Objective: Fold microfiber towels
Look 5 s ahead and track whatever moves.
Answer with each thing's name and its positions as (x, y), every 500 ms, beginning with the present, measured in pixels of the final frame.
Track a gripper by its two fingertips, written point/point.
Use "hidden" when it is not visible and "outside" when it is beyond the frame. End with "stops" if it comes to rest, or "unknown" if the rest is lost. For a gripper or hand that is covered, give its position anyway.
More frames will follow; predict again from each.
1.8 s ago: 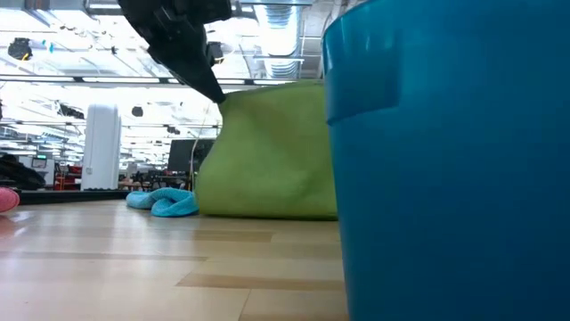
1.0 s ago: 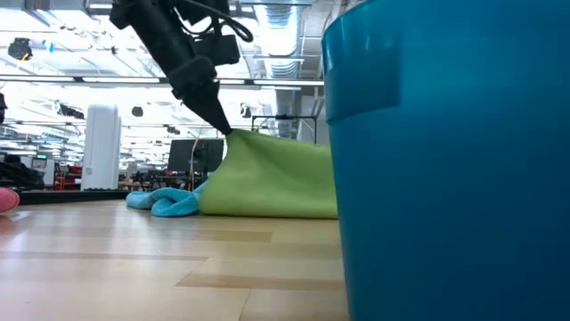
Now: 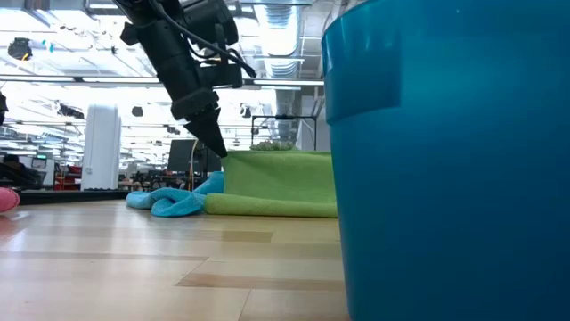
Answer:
green microfiber towel: (290, 185) (289, 186) (287, 191) (288, 200) (289, 206) stops
robot's left gripper: (225, 155)/(225, 155) (224, 155)/(224, 155) (224, 156)/(224, 156) (223, 155)/(224, 158) (235, 144)/(233, 143) (228, 160)/(226, 158) stops
robot's right gripper: (397, 162)/(399, 162) (398, 178)/(400, 178) (395, 197)/(397, 196) (394, 199)/(400, 197) (377, 168)/(382, 166) (375, 191)/(378, 189) (374, 197)/(375, 197) (374, 189)/(375, 189) (376, 193)/(381, 191) (376, 192)/(380, 191) (374, 201)/(378, 199)

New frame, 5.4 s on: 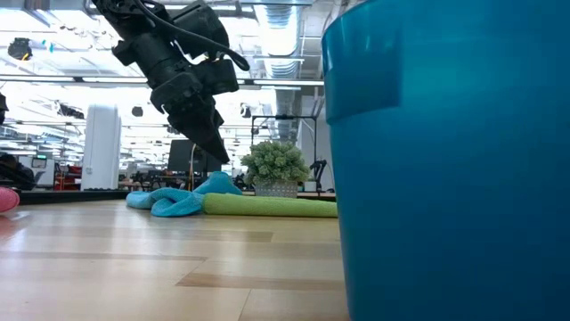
green microfiber towel: (289, 206) (289, 206) (289, 206) (289, 206) (289, 206) (289, 206) (289, 206) (287, 205) (281, 198) (282, 191) (283, 184)
robot's left gripper: (227, 160)/(225, 159) (226, 162)/(224, 160) (241, 150)/(241, 148) (226, 187)/(230, 184) (227, 190)/(232, 186) (225, 197)/(231, 193) (231, 192)/(234, 190) (237, 186)/(237, 186) (254, 162)/(254, 162) (266, 146)/(266, 146) (279, 129)/(279, 129)
robot's right gripper: (378, 211)/(380, 209) (372, 186)/(373, 186) (370, 188)/(375, 188) (369, 188)/(374, 188) (369, 188)/(374, 187) (368, 187)/(373, 187) (367, 187)/(372, 186) (367, 187)/(372, 186) (369, 188)/(373, 185) (376, 192)/(380, 190) (369, 187)/(370, 184)

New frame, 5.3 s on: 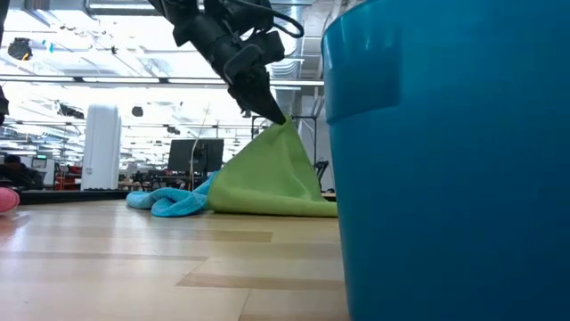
green microfiber towel: (283, 180) (284, 176) (285, 172) (285, 169) (285, 169) (285, 169) (285, 169) (285, 174) (284, 183) (286, 195) (289, 205)
robot's left gripper: (284, 121)/(284, 121) (288, 113)/(288, 113) (288, 108)/(288, 108) (284, 95)/(284, 95) (281, 97)/(281, 97) (280, 98)/(280, 98) (278, 101)/(278, 101) (274, 107)/(274, 107) (258, 136)/(258, 136) (246, 152)/(246, 153) (241, 156)/(242, 160)
robot's right gripper: (368, 187)/(369, 183) (366, 185)/(366, 180) (348, 165)/(349, 161) (350, 187)/(349, 182) (359, 202)/(356, 196) (366, 206)/(363, 202) (366, 205)/(365, 204) (374, 190)/(374, 190) (377, 201)/(377, 201) (374, 200)/(373, 199) (368, 195)/(368, 194)

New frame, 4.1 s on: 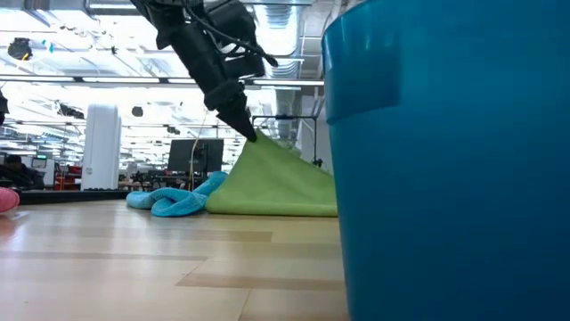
green microfiber towel: (283, 185) (287, 198) (289, 205) stops
robot's left gripper: (255, 139)/(255, 139) (244, 154)/(244, 155) (241, 156)/(243, 160) (272, 139)/(271, 135) (276, 138)/(275, 135) (298, 164)/(299, 163) (307, 161)/(309, 159) (303, 168)/(304, 167) (299, 174)/(299, 173) (296, 178)/(296, 177) (293, 182)/(293, 181)
robot's right gripper: (376, 201)/(376, 201) (374, 200)/(373, 199) (368, 193)/(369, 191) (381, 165)/(380, 167) (399, 193)/(396, 193) (413, 228)/(408, 224) (409, 197)/(403, 196) (426, 230)/(418, 224) (422, 222)/(420, 221) (388, 183)/(387, 182) (355, 173)/(354, 173)

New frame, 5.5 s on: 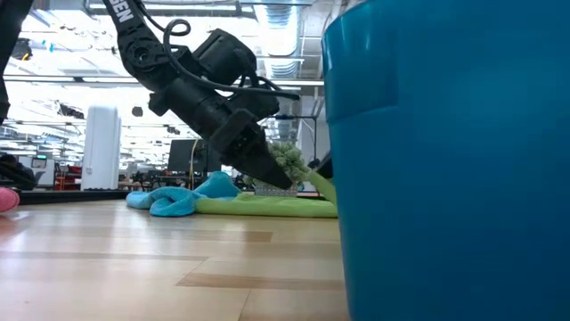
green microfiber towel: (282, 202) (280, 201) (277, 199) (271, 199) (265, 203) (261, 206) stops
robot's left gripper: (289, 185)/(289, 185) (276, 175)/(275, 174) (249, 193)/(247, 193) (249, 193)/(246, 194) (247, 195)/(244, 195) (245, 196)/(242, 197) (246, 196)/(242, 197) (246, 195)/(243, 197) (246, 160)/(244, 161) (258, 161)/(254, 160) (240, 192)/(236, 193)
robot's right gripper: (314, 183)/(313, 182) (304, 184)/(303, 183) (297, 176)/(296, 175) (291, 167)/(290, 166) (269, 197)/(268, 195) (262, 200)/(261, 198) (252, 199)/(249, 195) (238, 182)/(235, 174) (278, 139)/(275, 136) (297, 175)/(295, 172) (302, 183)/(300, 180)

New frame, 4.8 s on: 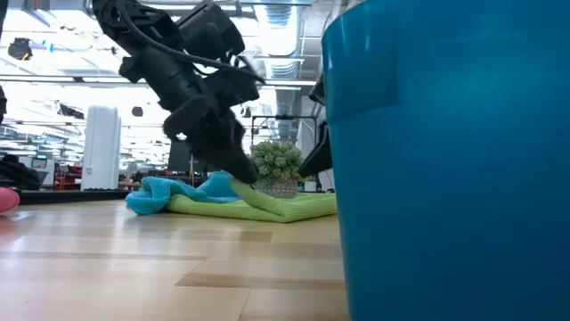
blue microfiber towel: (181, 193) (181, 193) (181, 193) (181, 193) (180, 194) (177, 195) (173, 196) (169, 196) stops
robot's left gripper: (254, 181)/(250, 182) (232, 199)/(227, 201) (212, 167)/(211, 168) (198, 171)/(197, 175) (178, 187)/(179, 192) (154, 214)/(158, 218) (141, 183)/(144, 187) (155, 179)/(158, 183) (194, 121)/(199, 116) (200, 186)/(209, 183) (203, 210)/(213, 206)
robot's right gripper: (300, 180)/(298, 177) (301, 181)/(299, 179) (277, 153)/(277, 153) (227, 209)/(229, 204) (228, 183)/(230, 180) (233, 174)/(234, 171) (247, 193)/(248, 191) (281, 229)/(279, 225) (280, 231)/(278, 227) (296, 181)/(293, 181) (303, 184)/(300, 183)

